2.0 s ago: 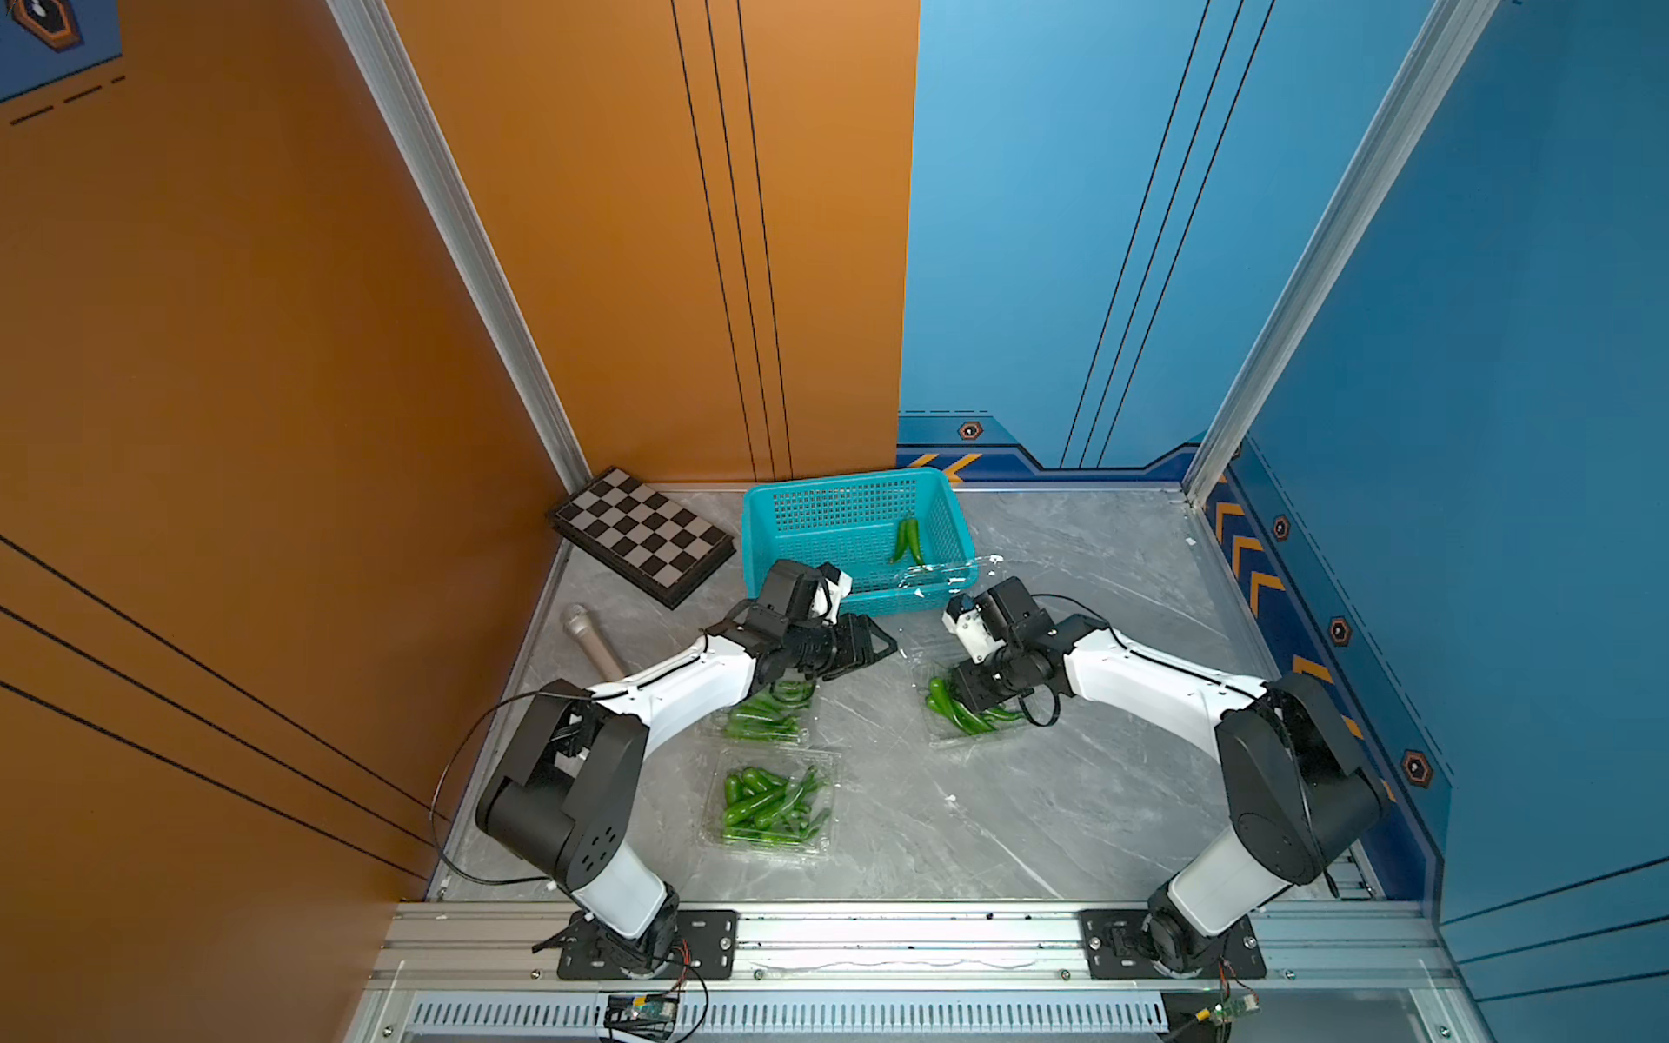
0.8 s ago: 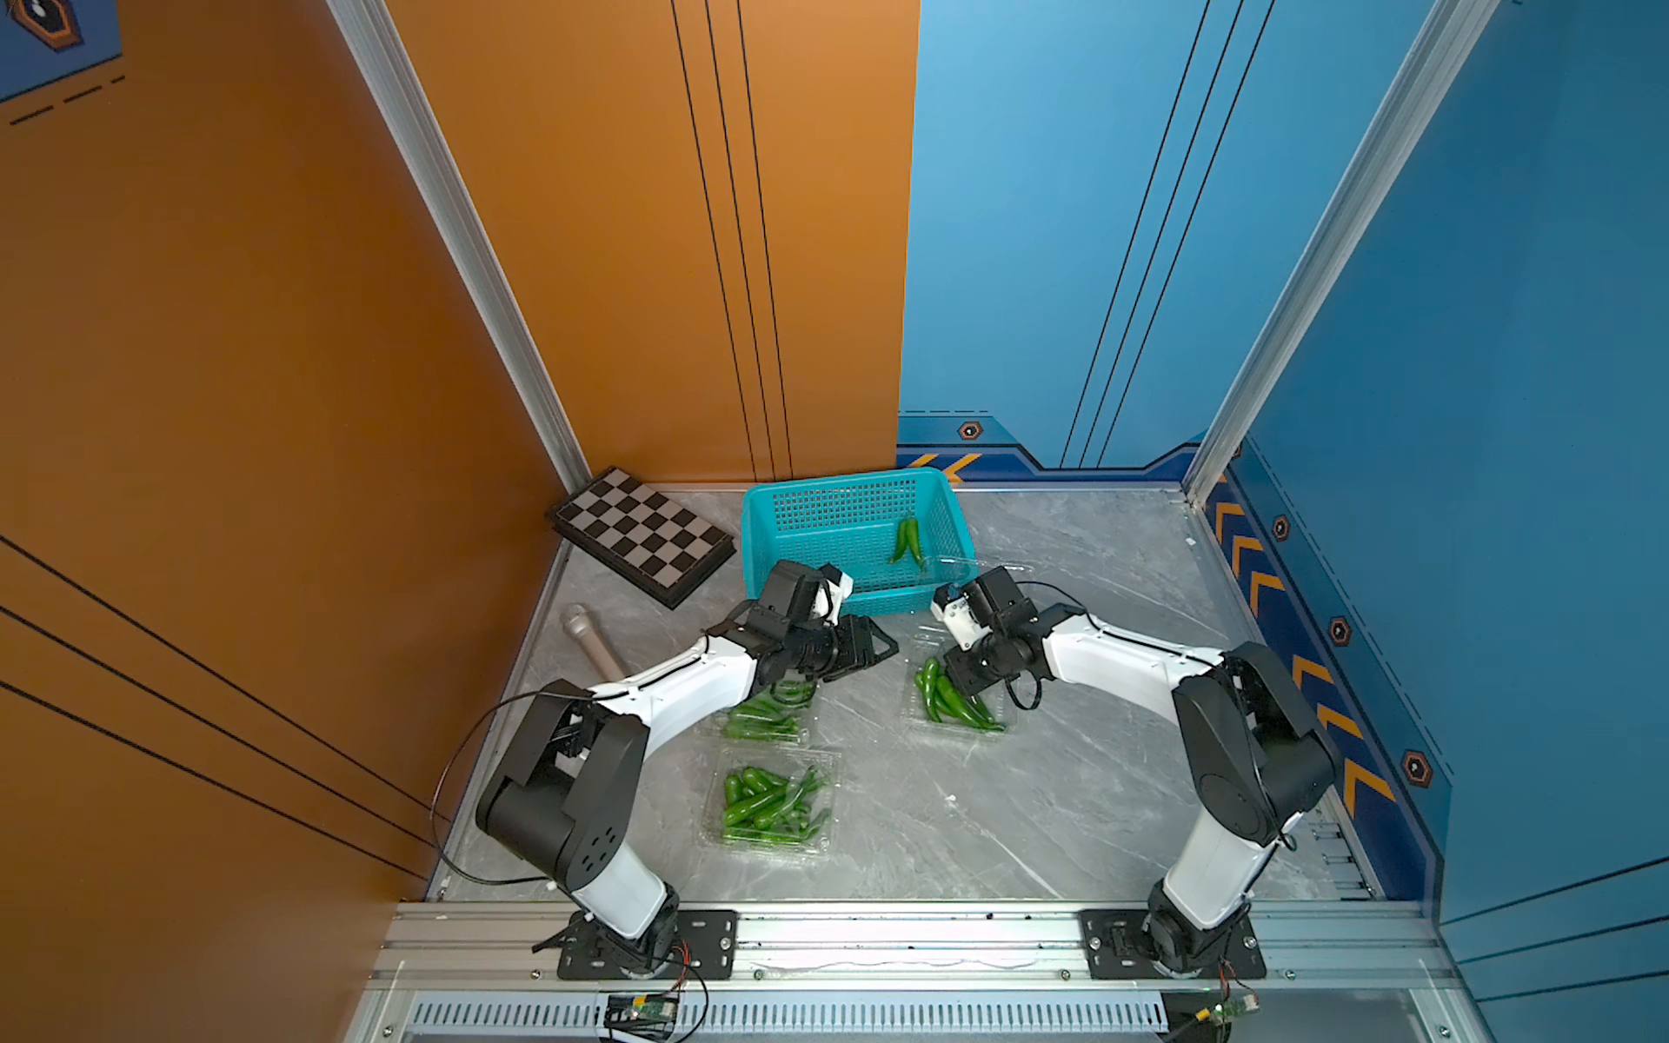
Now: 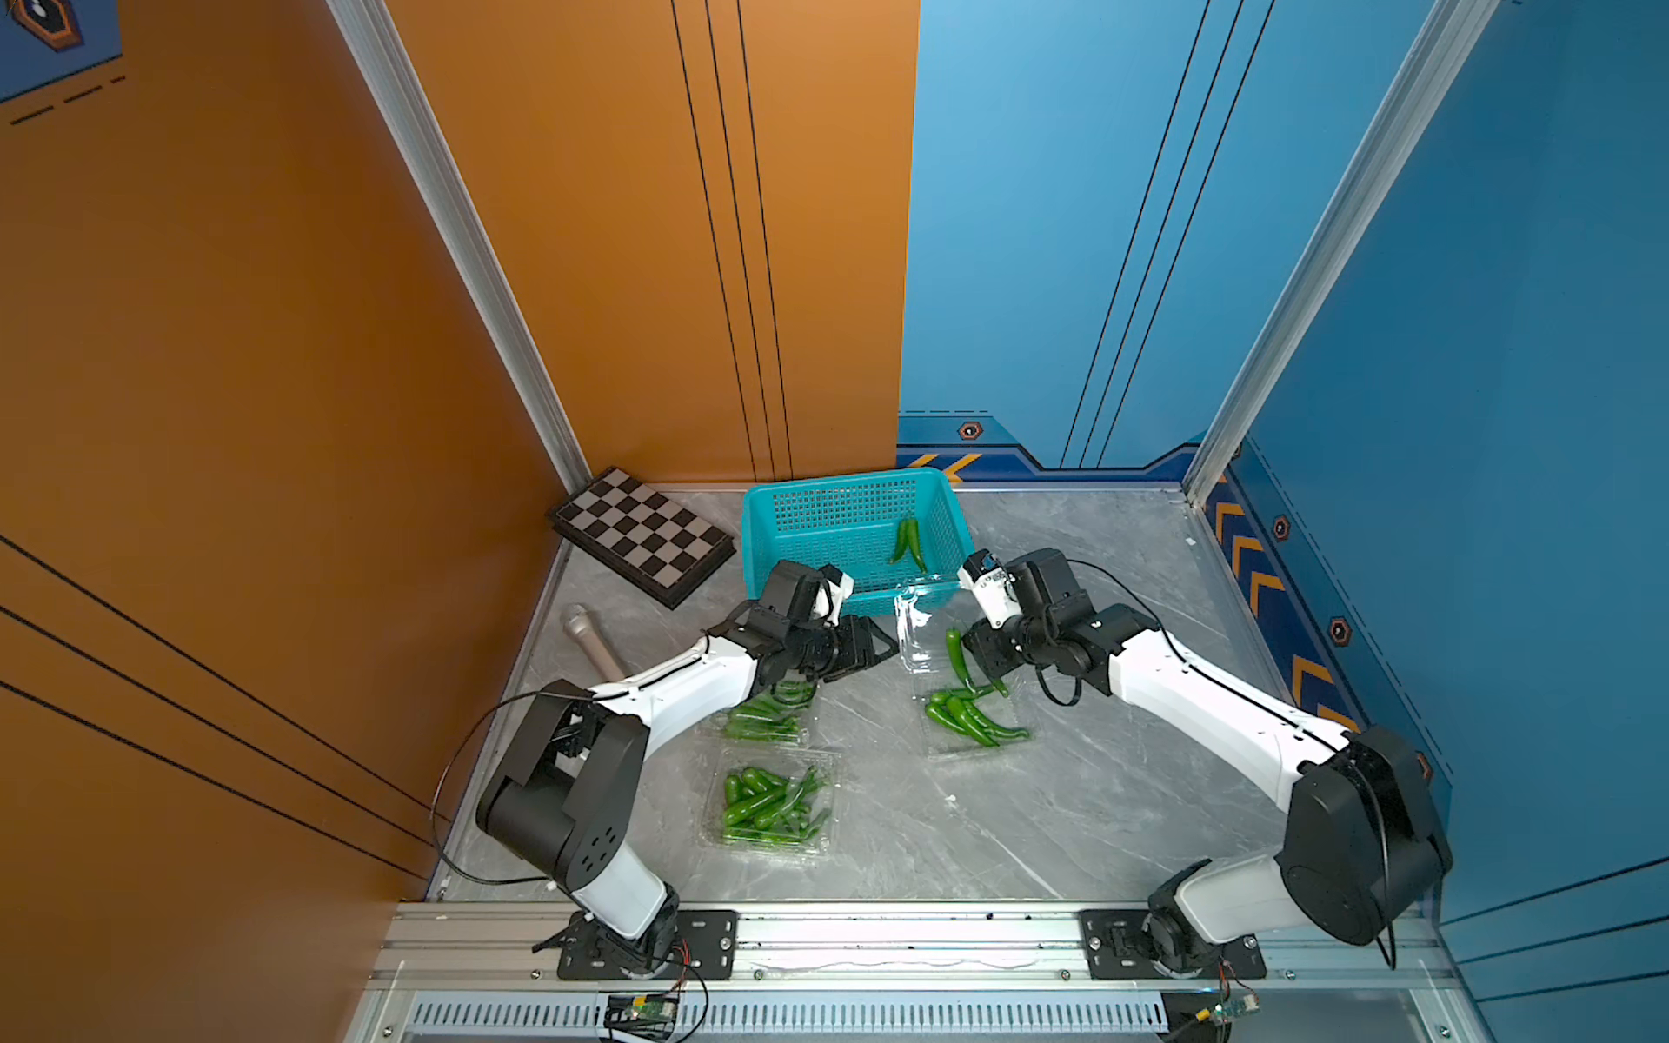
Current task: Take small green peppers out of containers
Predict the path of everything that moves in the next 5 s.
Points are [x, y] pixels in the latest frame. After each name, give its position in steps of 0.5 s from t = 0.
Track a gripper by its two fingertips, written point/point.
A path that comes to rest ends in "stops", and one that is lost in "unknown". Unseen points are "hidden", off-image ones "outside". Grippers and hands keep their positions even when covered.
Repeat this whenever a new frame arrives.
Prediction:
small green pepper: [960, 662] [924, 555] [900, 555] stops
small green pepper: [983, 722] [983, 722] [983, 722] [983, 722] [983, 722] [983, 722] [981, 720] [977, 710] [971, 628] [944, 508] [863, 538]
robot's right gripper: [966, 641]/[976, 636] [925, 506]/[935, 502] [901, 508]/[931, 501] [953, 554]/[988, 543] [970, 704]/[1004, 690] [961, 723]/[991, 710] [953, 719]/[978, 708] [955, 702]/[965, 698] [972, 668]/[982, 664] [931, 503]/[941, 500] [894, 515]/[919, 510]

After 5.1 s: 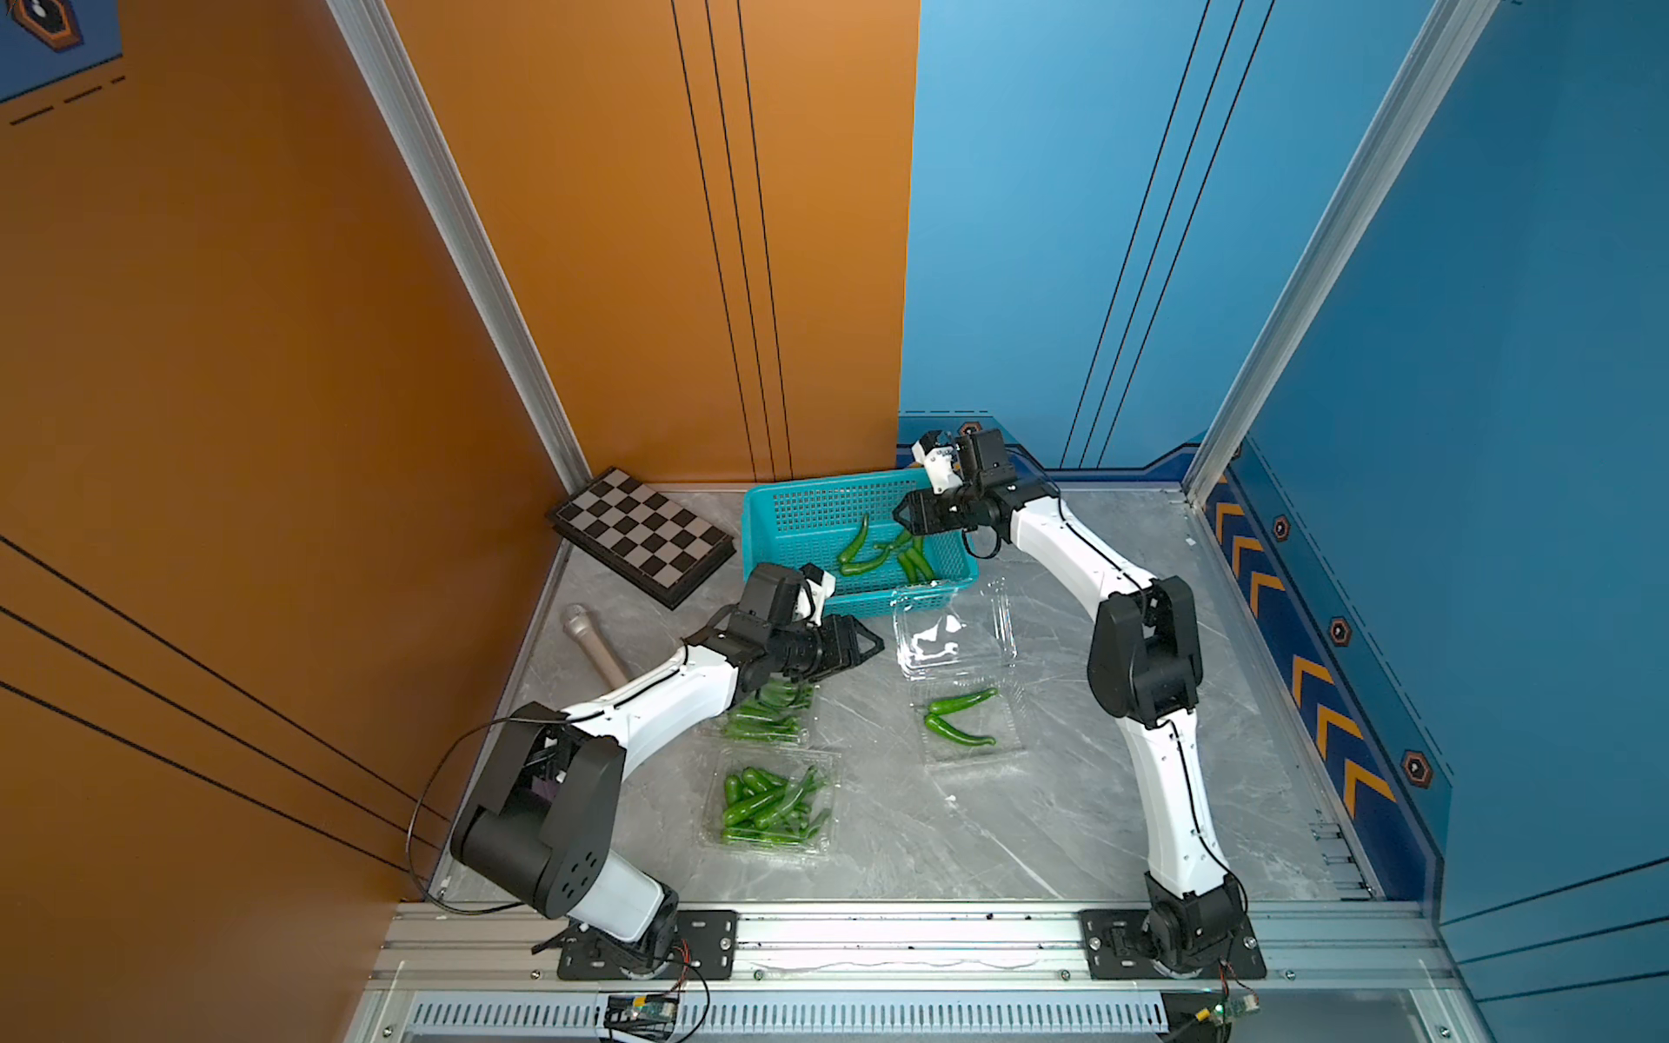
clear plastic clamshell container: [960, 670] [960, 670] [960, 670] [960, 670] [960, 670] [960, 670] [961, 671] [964, 675] [974, 685] [982, 699] [985, 709]
small green pepper: [955, 730] [955, 730] [955, 730] [955, 730] [958, 733] [962, 724] [965, 668] [946, 574] [902, 532] [887, 555] [877, 565]
robot's left gripper: [857, 655]/[882, 645] [857, 662]/[883, 651] [859, 662]/[886, 650] [861, 662]/[888, 651] [861, 662]/[887, 651] [862, 658]/[890, 647] [874, 665]/[901, 655] [897, 676]/[925, 668] [915, 671]/[943, 663] [933, 664]/[961, 657] [929, 647]/[956, 640]
robot's right gripper: [894, 514]/[920, 509] [946, 585]/[976, 571] [940, 704]/[965, 689] [939, 732]/[960, 717] [933, 739]/[953, 725] [945, 728]/[952, 723] [956, 676]/[964, 671] [938, 545]/[946, 542] [895, 509]/[903, 507] [906, 510]/[930, 505] [947, 489]/[975, 481]

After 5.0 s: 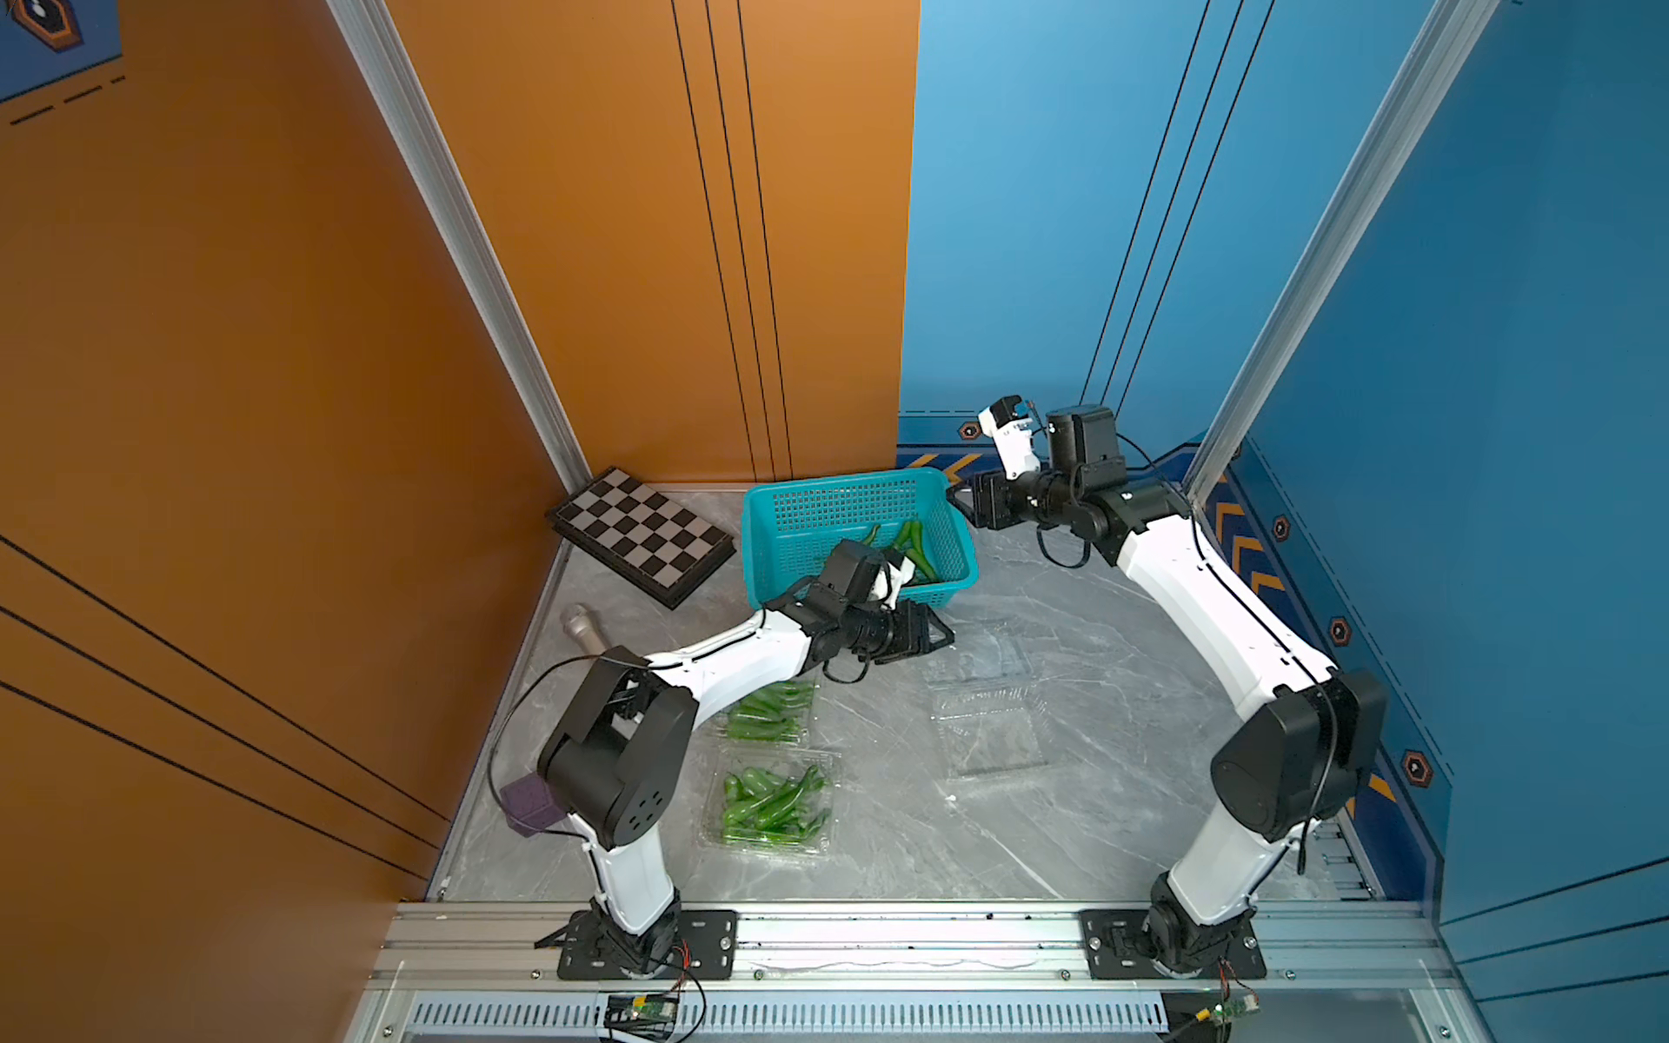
clear plastic clamshell container: [767, 704] [767, 704] [767, 704] [767, 704] [768, 703] [774, 699] [792, 692] [816, 684] [831, 679] [838, 676] [845, 668]
small green pepper: [775, 688] [775, 688] [775, 688] [775, 688] [776, 687] [784, 683] [803, 676] [827, 668] [842, 665] [847, 665] hidden
robot's left gripper: [924, 644]/[952, 637] [772, 667]/[803, 650] [683, 726]/[712, 696] [687, 741]/[712, 710] [688, 731]/[713, 700] [696, 719]/[719, 690] [716, 702]/[739, 675] [749, 687]/[770, 663] [764, 680]/[785, 657] [773, 666]/[794, 644] [778, 662]/[799, 640]
robot's right gripper: [947, 495]/[976, 487] [886, 636]/[916, 621] [851, 684]/[882, 666] [853, 665]/[885, 651] [861, 658]/[893, 646] [859, 663]/[891, 652] [858, 665]/[890, 655] [873, 662]/[905, 655] [873, 675]/[905, 657] [852, 715]/[880, 678] [844, 718]/[870, 678]

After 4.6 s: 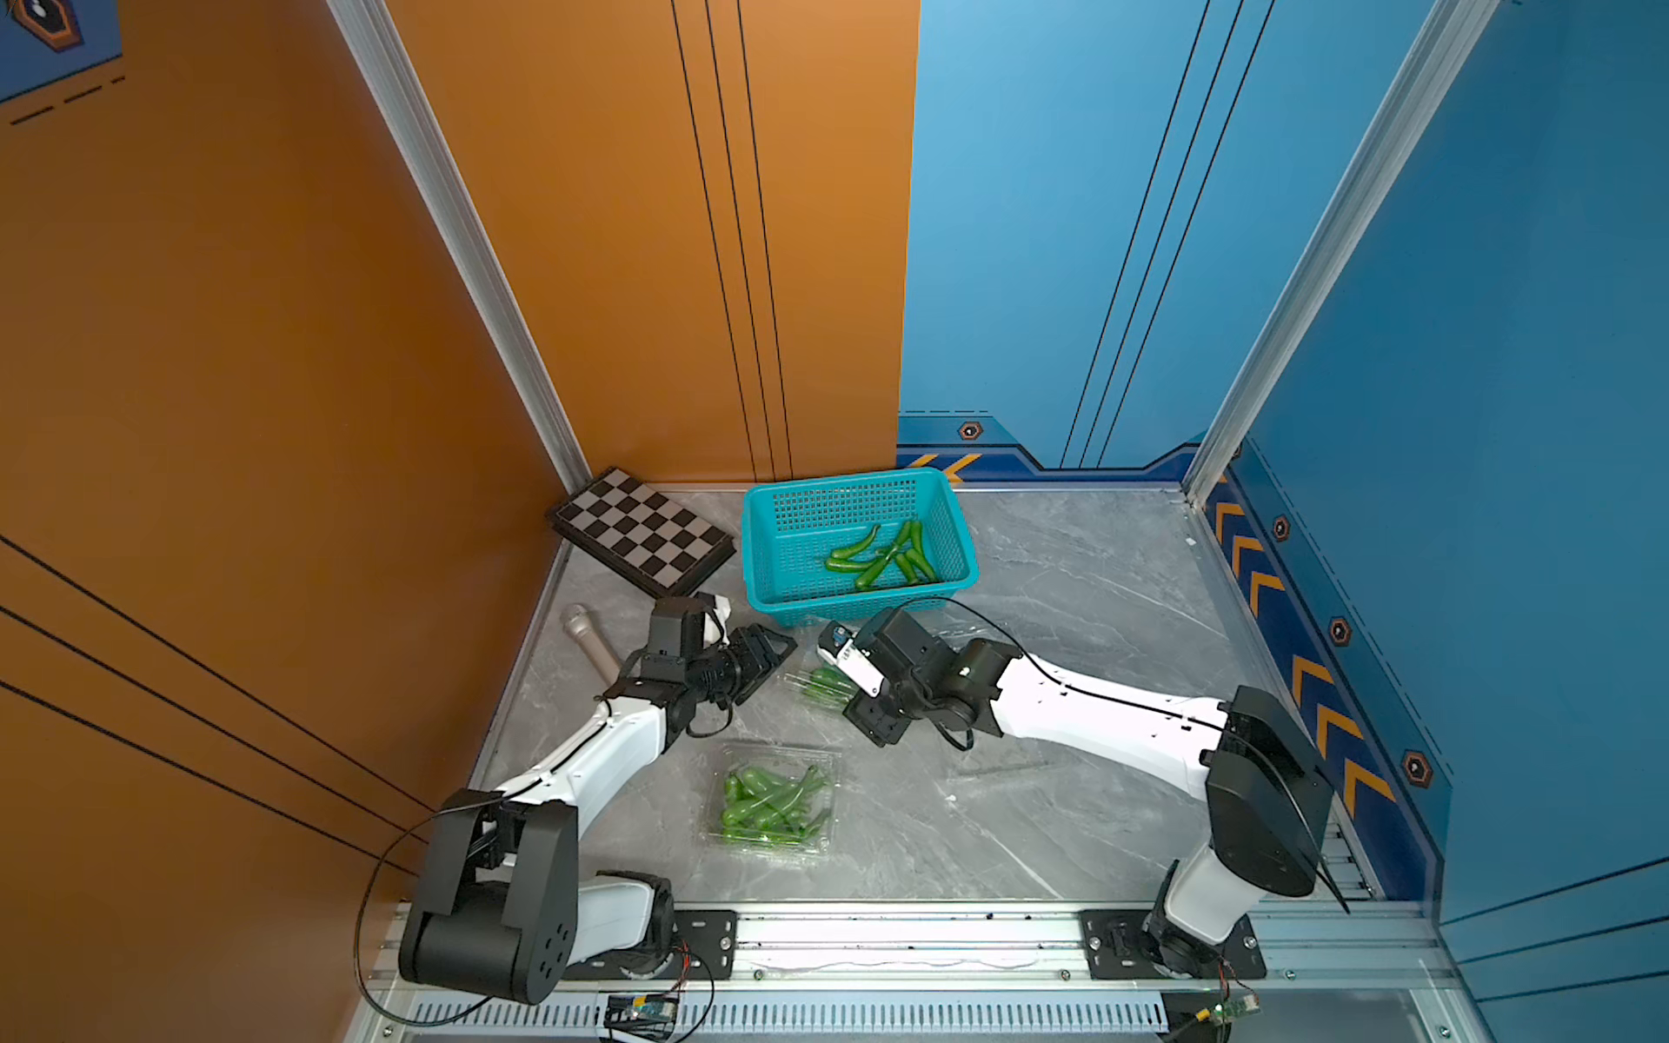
robot's right gripper: [850, 716]/[877, 678] [845, 715]/[870, 676] [842, 701]/[868, 664] [844, 694]/[869, 659] [850, 689]/[877, 655] [885, 636]/[923, 616] [895, 627]/[931, 624] [890, 636]/[924, 637] [883, 644]/[916, 645] [871, 650]/[904, 651] [867, 656]/[901, 647]

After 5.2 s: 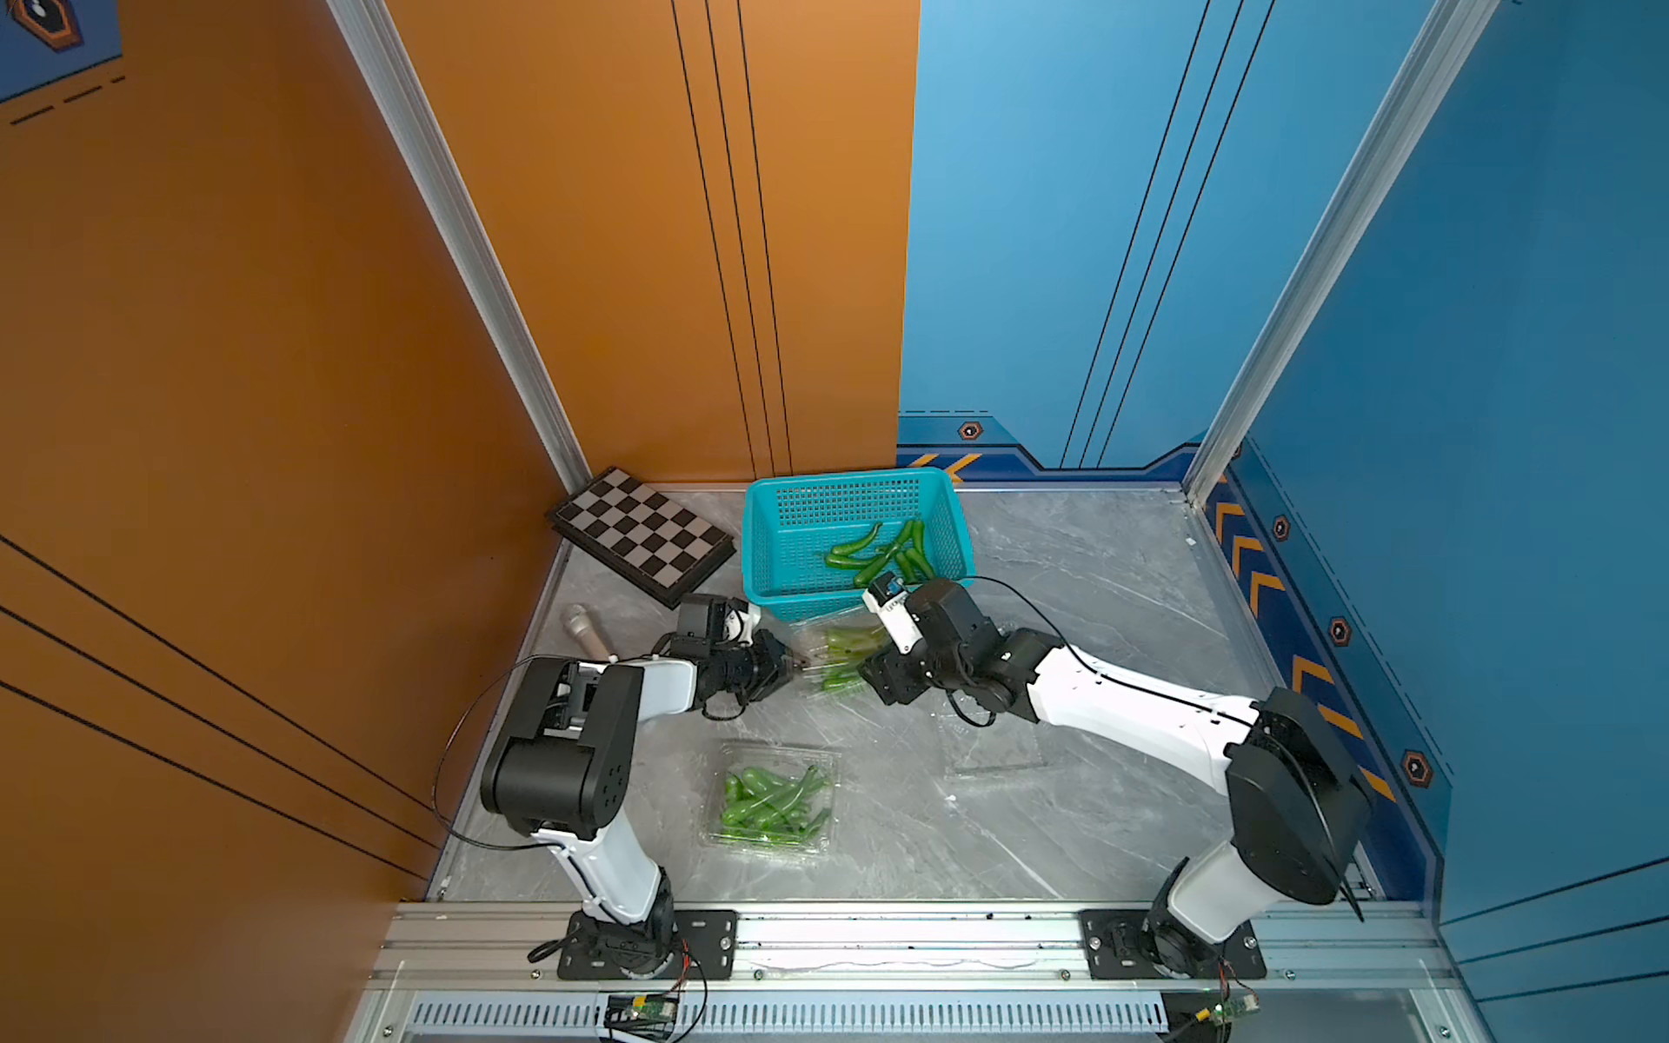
clear plastic clamshell container: [983, 707] [983, 707] [983, 707] [983, 707] [983, 707] [983, 707] [990, 706] [1029, 703] [1075, 709] stops
clear plastic clamshell container: [848, 654] [845, 660] [851, 662] [856, 658] [859, 648] [854, 639] [866, 628] [908, 629] [952, 631] stops
small green pepper: [850, 644] [848, 652] hidden hidden hidden [862, 646] [873, 646] [913, 656] [955, 662] hidden hidden
robot's left gripper: [804, 668]/[809, 662] [804, 667]/[810, 661] [806, 667]/[812, 661] [808, 668]/[814, 661] [809, 661]/[814, 657] [806, 665]/[810, 660] [817, 674]/[823, 669] [857, 655]/[865, 650] [896, 655]/[906, 649] [866, 644]/[883, 633] [839, 646]/[857, 634]
robot's right gripper: [861, 670]/[896, 645] [867, 696]/[899, 656] [860, 690]/[889, 650] [851, 680]/[881, 643] [877, 658]/[905, 629] [895, 655]/[925, 628] [903, 628]/[941, 607] [929, 630]/[969, 614] [933, 665]/[971, 652] [925, 669]/[958, 653] [932, 665]/[956, 653]

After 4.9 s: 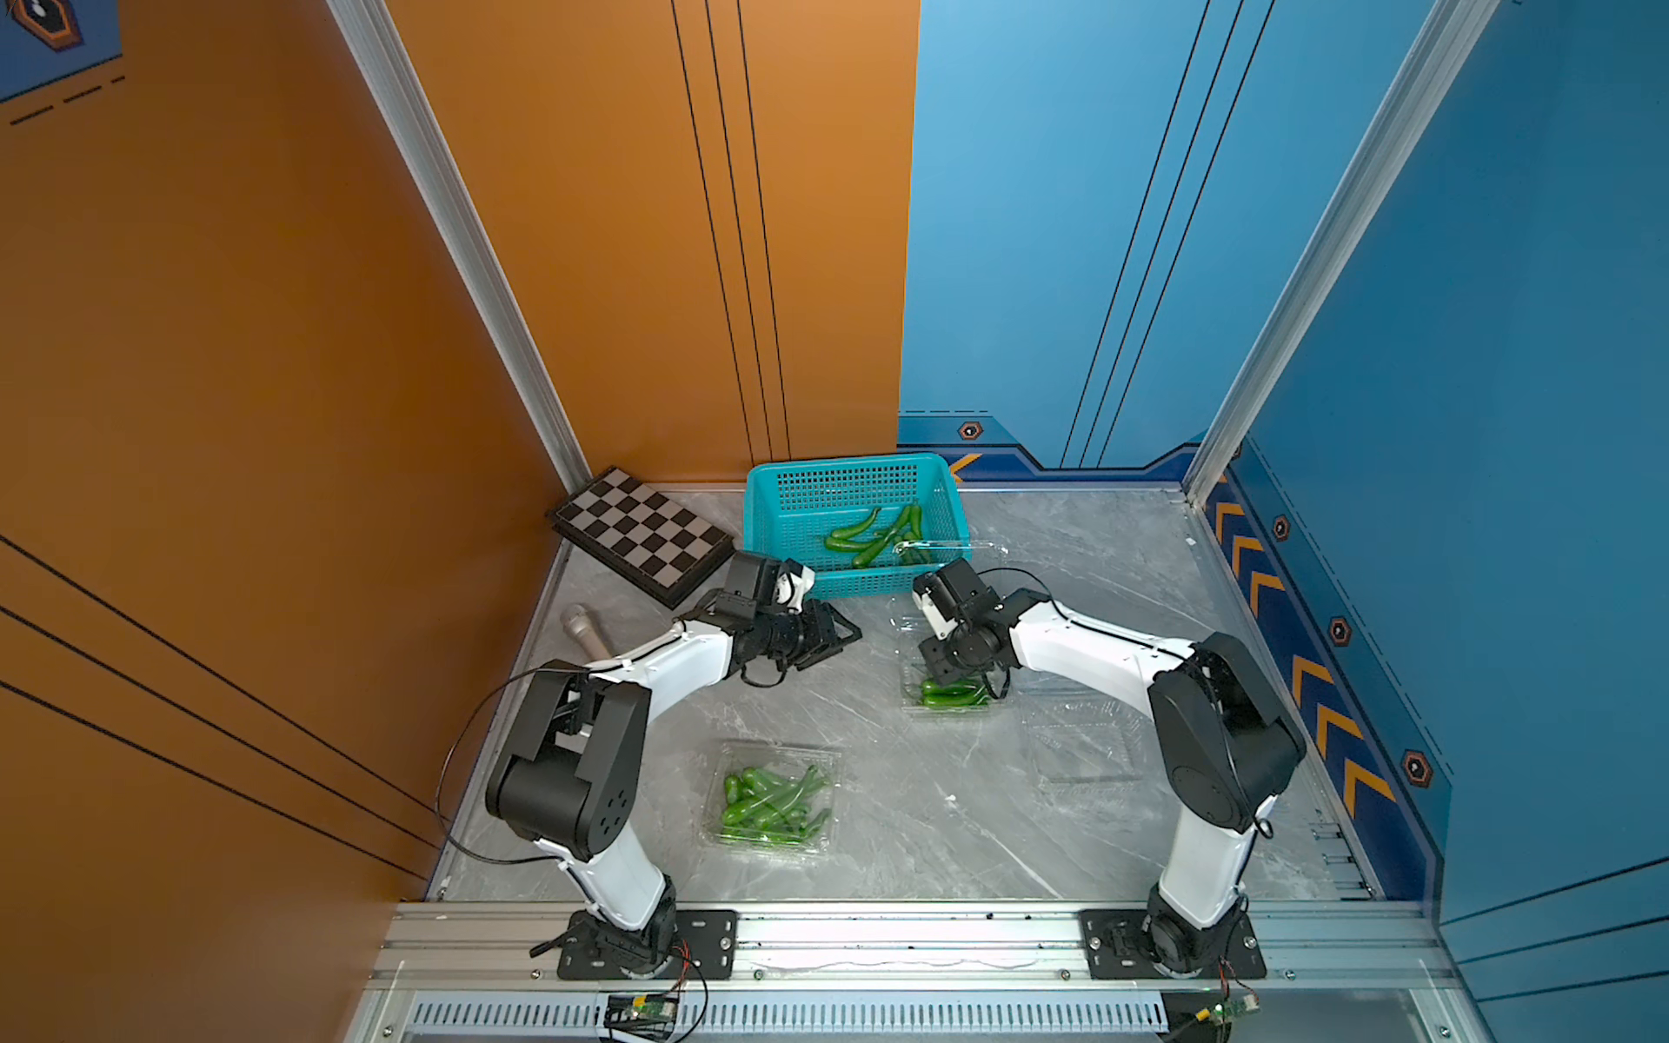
small green pepper: hidden hidden [961, 657] [951, 618] [876, 532] stops
robot's left gripper: [843, 646]/[860, 634] [832, 648]/[850, 636] [831, 647]/[848, 635] [823, 646]/[840, 633] [810, 647]/[828, 633] [803, 652]/[822, 639] [821, 656]/[842, 643] stops
robot's right gripper: [930, 666]/[957, 652] [935, 658]/[946, 653] [942, 643]/[953, 637] [914, 577]/[926, 572] [855, 494]/[882, 488] [900, 529]/[934, 513] [937, 686]/[965, 665] [930, 712]/[954, 689] [932, 701]/[954, 682] [940, 685]/[951, 675] [929, 679]/[944, 668]

